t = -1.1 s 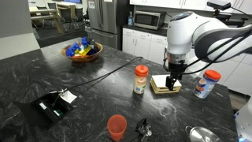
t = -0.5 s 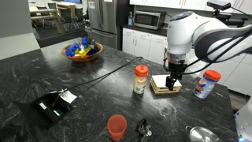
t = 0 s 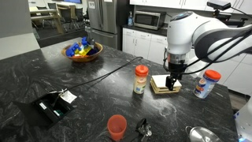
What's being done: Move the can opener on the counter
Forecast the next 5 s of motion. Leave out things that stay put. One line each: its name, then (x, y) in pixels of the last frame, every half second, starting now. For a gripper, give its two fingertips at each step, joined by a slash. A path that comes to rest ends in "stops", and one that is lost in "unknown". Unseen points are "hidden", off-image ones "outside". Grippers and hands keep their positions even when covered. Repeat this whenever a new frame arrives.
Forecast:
gripper: (178, 80)/(171, 90) (171, 84)/(164, 94) (169, 85)/(161, 95) (164, 88)/(157, 99) (152, 101)/(146, 116) (150, 103)/(145, 118) (139, 116)/(139, 137) (131, 126)/outside (131, 128)/outside (133, 132)/outside (134, 139)/outside

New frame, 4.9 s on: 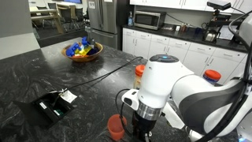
black-handled can opener: (141, 135) (142, 140) (140, 139) (135, 134) (132, 112) (132, 110) (132, 107) (128, 102) (115, 113) (101, 127) (97, 131)
orange plastic cup: (117, 127) (117, 127) (117, 126) (117, 122) (119, 111) (126, 109) (130, 109) stops
gripper: (134, 137)/outside (134, 140)/outside (134, 140)/outside (132, 131)/(132, 137) (129, 108)/(129, 112) (131, 108)/(130, 111) (132, 106)/(130, 109) (129, 98)/(127, 102) (117, 108)/(114, 112) (103, 127)/(98, 131) (101, 125)/(96, 128)

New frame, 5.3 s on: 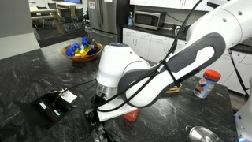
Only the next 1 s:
gripper: (101, 125)/(94, 127) (106, 124)/(89, 130) (107, 123)/(88, 130)

